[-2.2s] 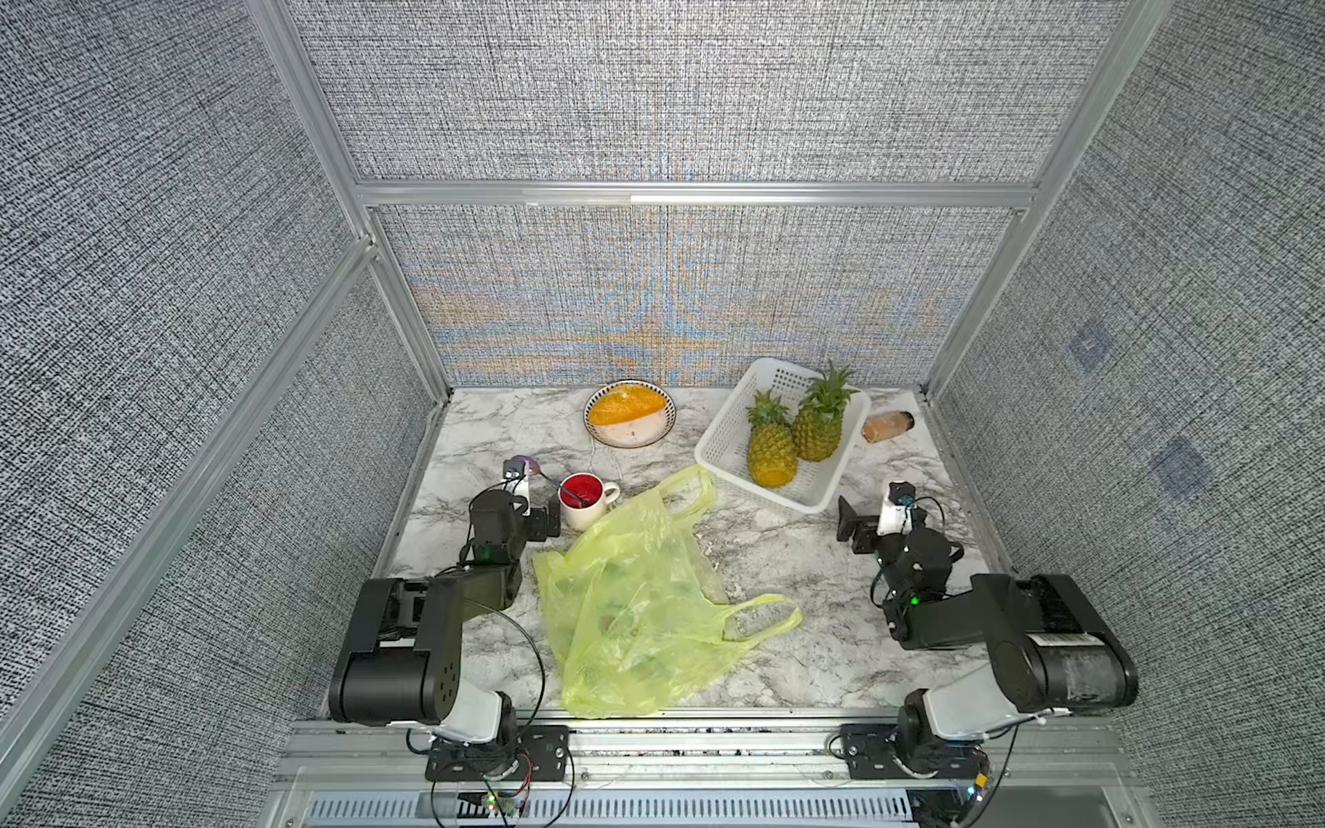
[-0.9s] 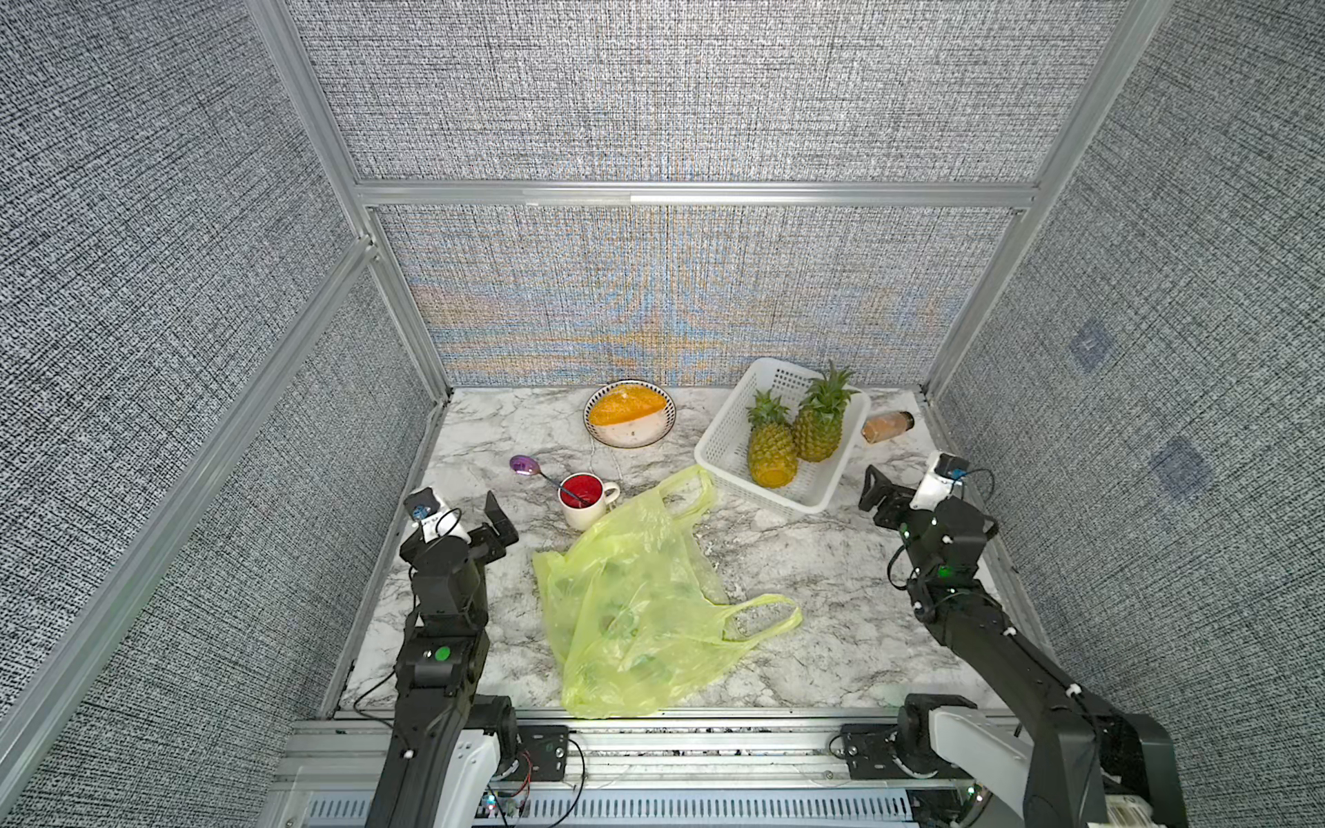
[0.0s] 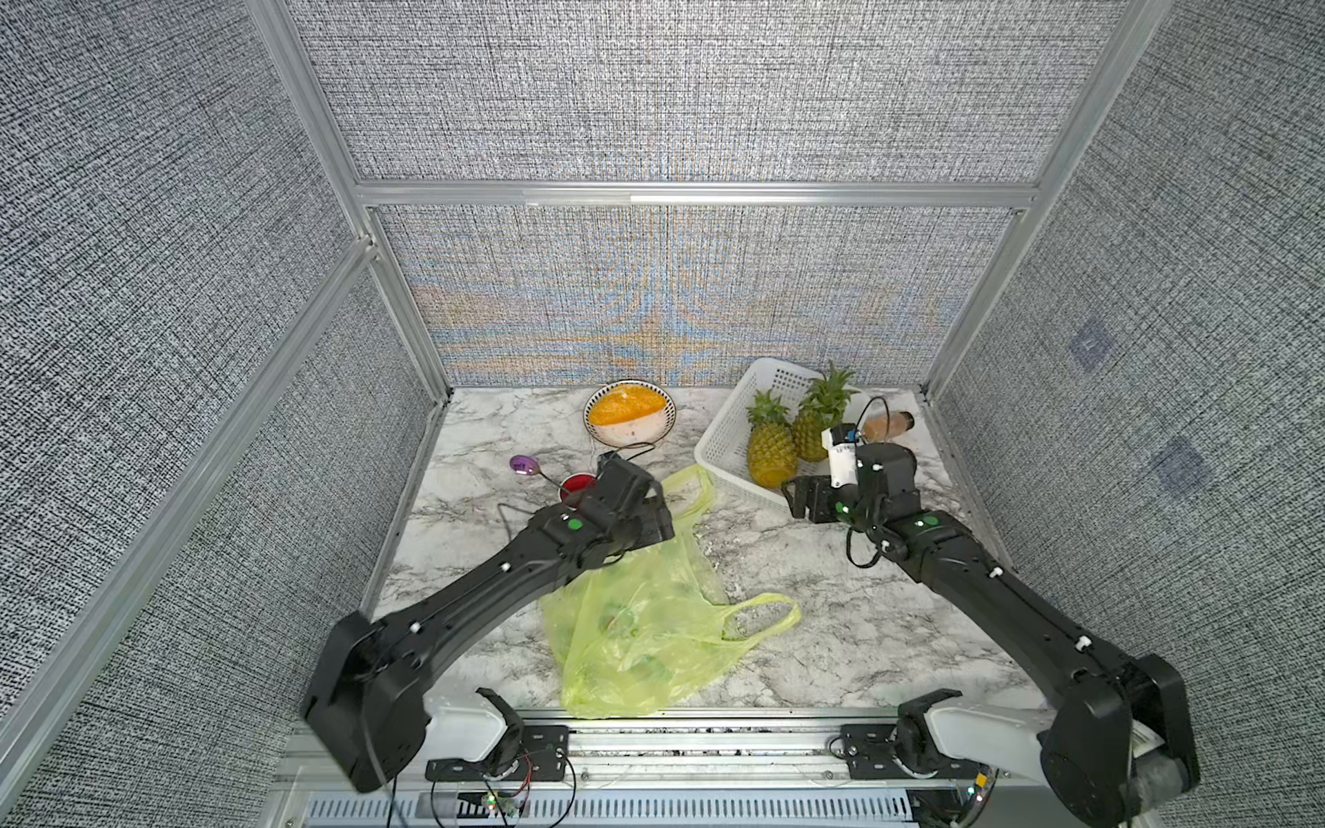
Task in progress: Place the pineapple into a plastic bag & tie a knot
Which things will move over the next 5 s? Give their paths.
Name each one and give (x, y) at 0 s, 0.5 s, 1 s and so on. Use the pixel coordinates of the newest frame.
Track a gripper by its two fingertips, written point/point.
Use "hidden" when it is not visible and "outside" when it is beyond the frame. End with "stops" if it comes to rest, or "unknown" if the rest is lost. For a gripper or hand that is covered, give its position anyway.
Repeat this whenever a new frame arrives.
yellow-green plastic bag: (642, 607) (642, 607) (643, 608) (660, 610) (674, 611) (679, 600) (691, 577) (708, 555) (714, 529) (700, 511) (700, 511)
robot's left gripper: (627, 529)/(668, 516) (664, 539)/(700, 531) (664, 546)/(674, 545) (678, 519)/(679, 519) (669, 541)/(670, 541) (667, 538)/(667, 539) (686, 517)/(687, 518) (679, 511)/(687, 513) (670, 503)/(714, 502) (681, 494)/(720, 486) (679, 490)/(680, 490)
robot's right gripper: (783, 486)/(824, 483) (800, 494)/(844, 499) (804, 502)/(849, 506) (795, 497)/(839, 498) (759, 516)/(790, 506) (773, 515)/(801, 499) (753, 542)/(765, 536) (757, 507)/(757, 507) (747, 485)/(748, 485) (726, 479)/(727, 479) (755, 485)/(755, 485)

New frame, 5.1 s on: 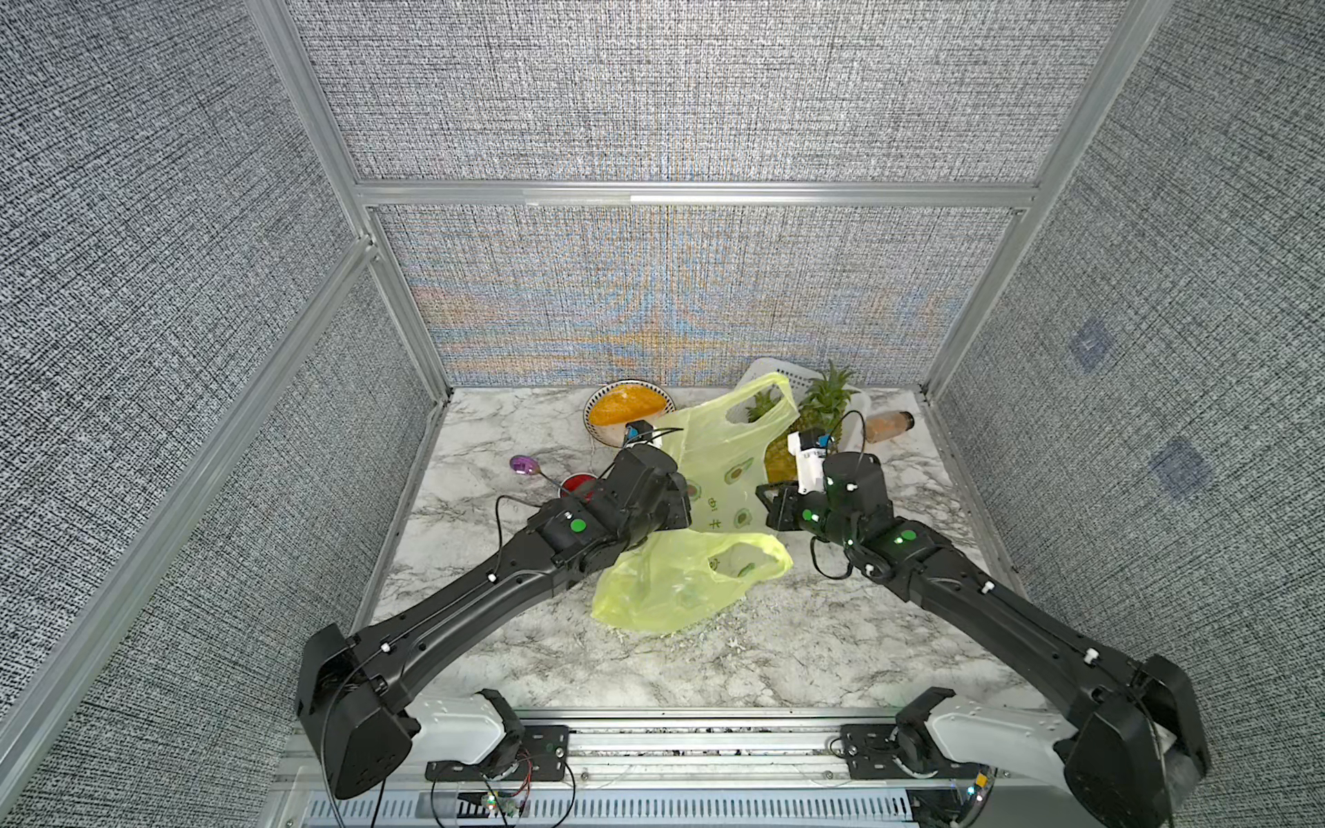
greenish pineapple: (820, 420) (820, 420) (820, 420) (827, 424) (856, 442) (868, 454) (869, 457) (869, 459) (869, 464) (878, 447) (881, 442)
yellowish pineapple: (770, 443) (770, 443) (770, 443) (776, 446) (798, 462) (808, 472) stops
white plastic basket: (783, 435) (783, 435) (783, 435) (789, 438) (818, 455) (832, 466) stops
robot's left gripper: (678, 492)/(680, 492) (685, 498)/(686, 498) (667, 502)/(668, 502) (667, 497)/(668, 496) (649, 490)/(650, 490) (655, 484)/(655, 484) (663, 493)/(664, 493) (667, 493)/(668, 493) (670, 496)/(671, 496) stops
robot's right gripper: (757, 490)/(757, 490) (764, 502)/(769, 502) (818, 462)/(850, 474) (826, 473)/(845, 486) (856, 511)/(861, 515) (877, 493)/(909, 517) (880, 408)/(939, 419) (859, 410)/(907, 413) (857, 459)/(906, 464) (869, 447)/(893, 451) (897, 436)/(924, 445)

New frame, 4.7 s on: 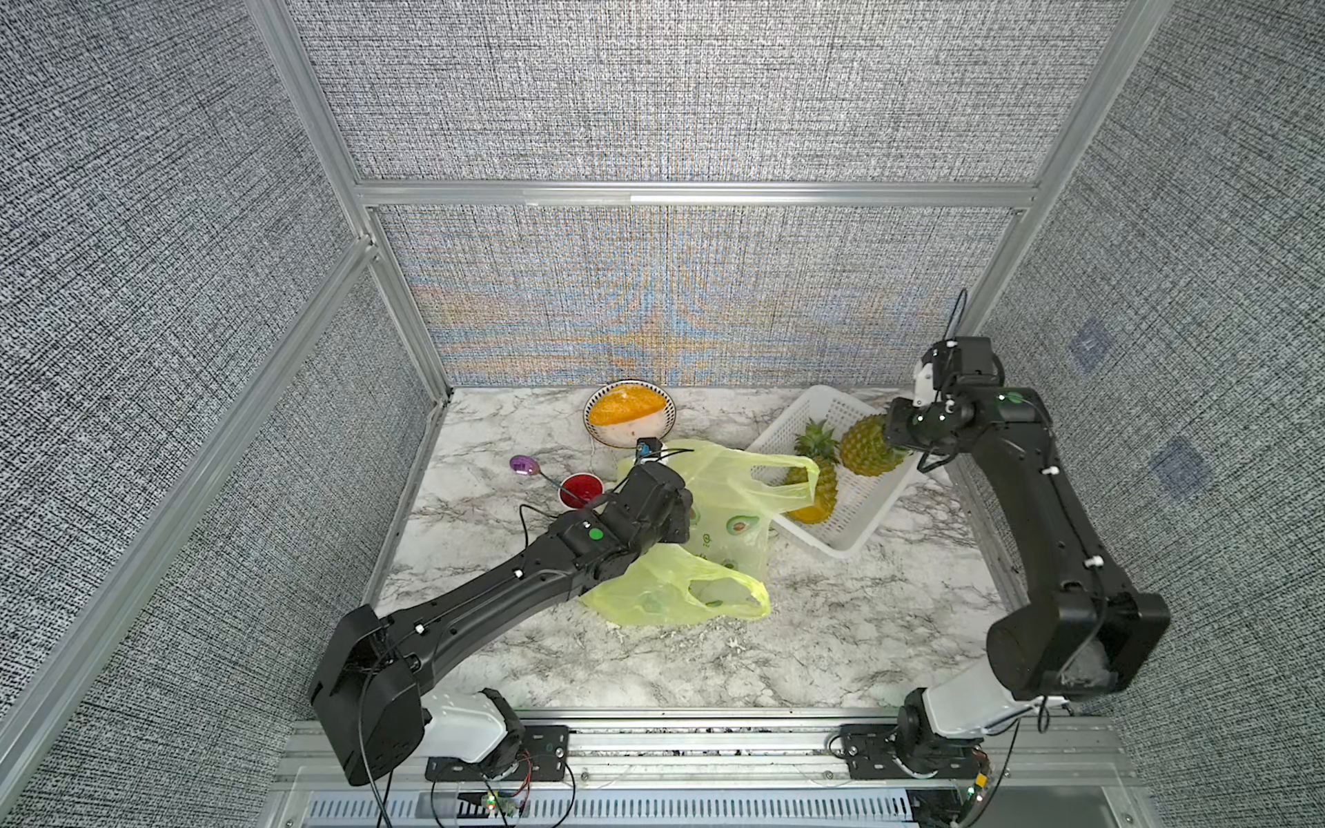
yellow-green plastic bag: (694, 532) (694, 530) (700, 523) (713, 519) (714, 512) (702, 509) (730, 516) (733, 520) (742, 525) (749, 527) (755, 530)
greenish pineapple: (882, 439) (864, 456) (794, 509) (756, 516) (715, 516) (688, 514) (708, 528) (720, 540) (737, 549) (751, 555) (757, 555)
robot's left gripper: (674, 504)/(675, 504) (675, 503)/(676, 503) (682, 494)/(683, 494) (699, 493)/(700, 493) (716, 484)/(717, 484) (728, 481)/(729, 481) (717, 478)/(717, 478) (714, 500)/(714, 500) (722, 515)/(722, 515) (744, 509)/(745, 510) (736, 517)/(737, 517)
robot's right gripper: (886, 429)/(912, 434) (902, 437)/(927, 445) (817, 512)/(834, 513) (762, 511)/(776, 517) (729, 519)/(740, 527) (703, 516)/(712, 525) (716, 534)/(742, 542) (743, 549)/(787, 548) (788, 544)/(833, 551) (766, 566)/(792, 576) (792, 549)/(837, 566)

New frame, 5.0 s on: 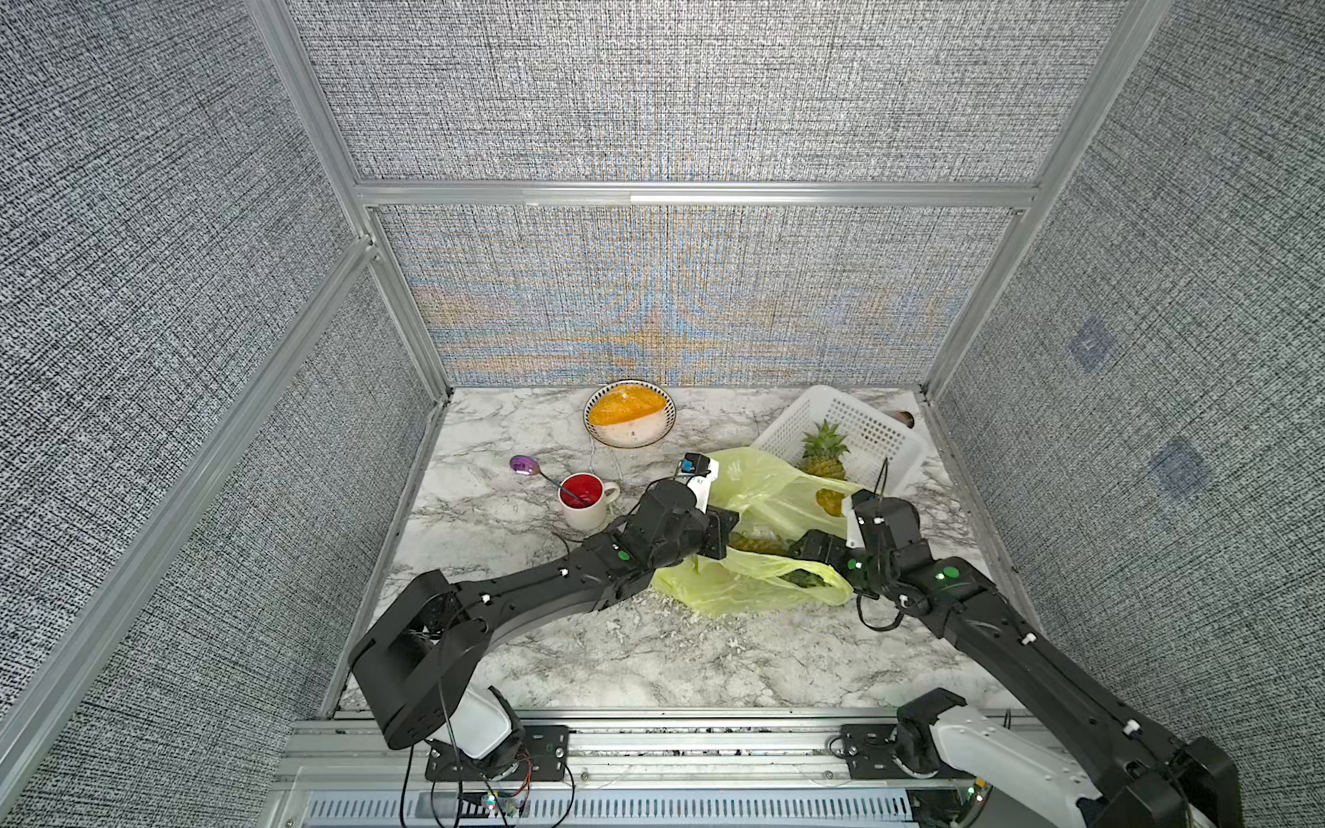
yellow-green plastic bag: (756, 530) (747, 528) (747, 522) (740, 518) (722, 517) (723, 515) (717, 515) stops
greenish pineapple: (758, 555) (752, 555) (746, 559) (743, 559) (736, 555) stops
robot's left gripper: (736, 516)/(737, 517) (733, 509)/(760, 527) (720, 537)/(740, 591) (737, 549)/(741, 576) (733, 555)/(738, 596) (730, 496)/(774, 523) (721, 493)/(775, 510) (724, 470)/(776, 496) (736, 490)/(769, 512) (736, 488)/(736, 488) (734, 495)/(735, 496)
robot's right gripper: (791, 549)/(836, 566) (777, 555)/(802, 570) (766, 554)/(789, 570) (774, 536)/(807, 559) (841, 501)/(887, 527) (862, 461)/(912, 480) (861, 464)/(909, 483) (866, 464)/(914, 483) (868, 463)/(913, 482) (858, 449)/(897, 461) (823, 412)/(860, 430)

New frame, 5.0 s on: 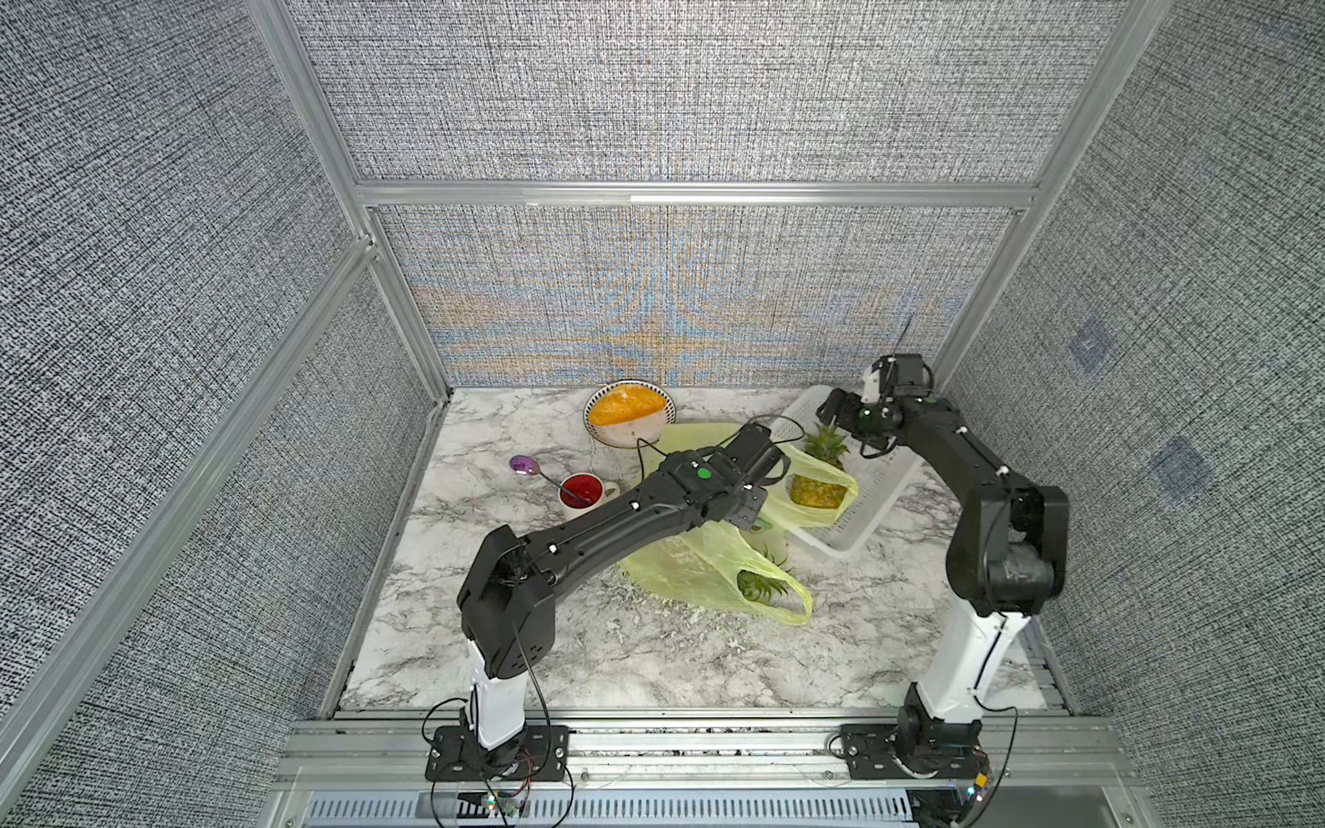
yellowish pineapple: (820, 478) (824, 478) (827, 475) (825, 459) (818, 468) (816, 470) (816, 472) (816, 474) (816, 473) (818, 470) (858, 437)
robot's right gripper: (819, 411)/(856, 429) (807, 423)/(844, 439) (834, 439)/(837, 440) (855, 401)/(859, 403) (844, 414)/(848, 415) (829, 427)/(870, 428) (823, 392)/(873, 402) (802, 430)/(852, 434) (799, 434)/(846, 437) (823, 445)/(832, 446) (868, 410)/(878, 412)

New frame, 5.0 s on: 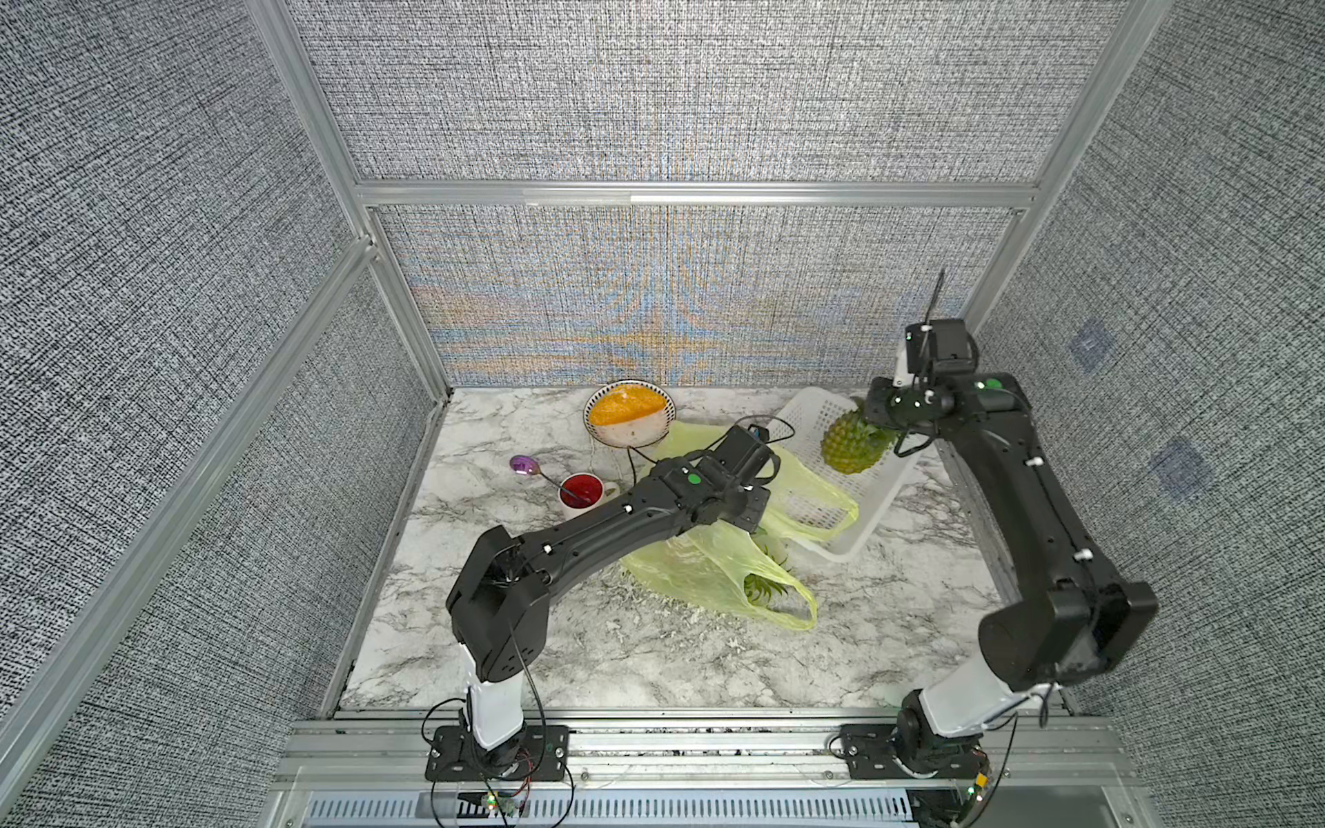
greenish pineapple: (731, 559) (731, 559) (729, 557) (723, 556) (714, 555) (709, 554) (701, 551) (689, 551) stops
yellowish pineapple: (861, 435) (861, 457) (809, 507) (780, 521) (764, 517) (740, 511) (715, 510) (706, 515) stops
robot's left gripper: (747, 500)/(748, 500) (745, 498)/(746, 499) (750, 494)/(751, 494) (760, 494)/(760, 494) (760, 494)/(761, 494) (766, 495)/(766, 495) (759, 492)/(759, 492) (743, 496)/(743, 496) (738, 516)/(738, 516) (738, 511)/(742, 511) (722, 474)/(759, 481)
robot's right gripper: (873, 408)/(884, 411) (896, 440)/(906, 446) (825, 513)/(831, 519) (792, 512)/(795, 520) (795, 511)/(796, 519) (765, 499)/(765, 508) (736, 494)/(739, 508) (735, 507)/(760, 541) (765, 471)/(798, 498) (803, 532)/(845, 537) (793, 568)/(831, 569)

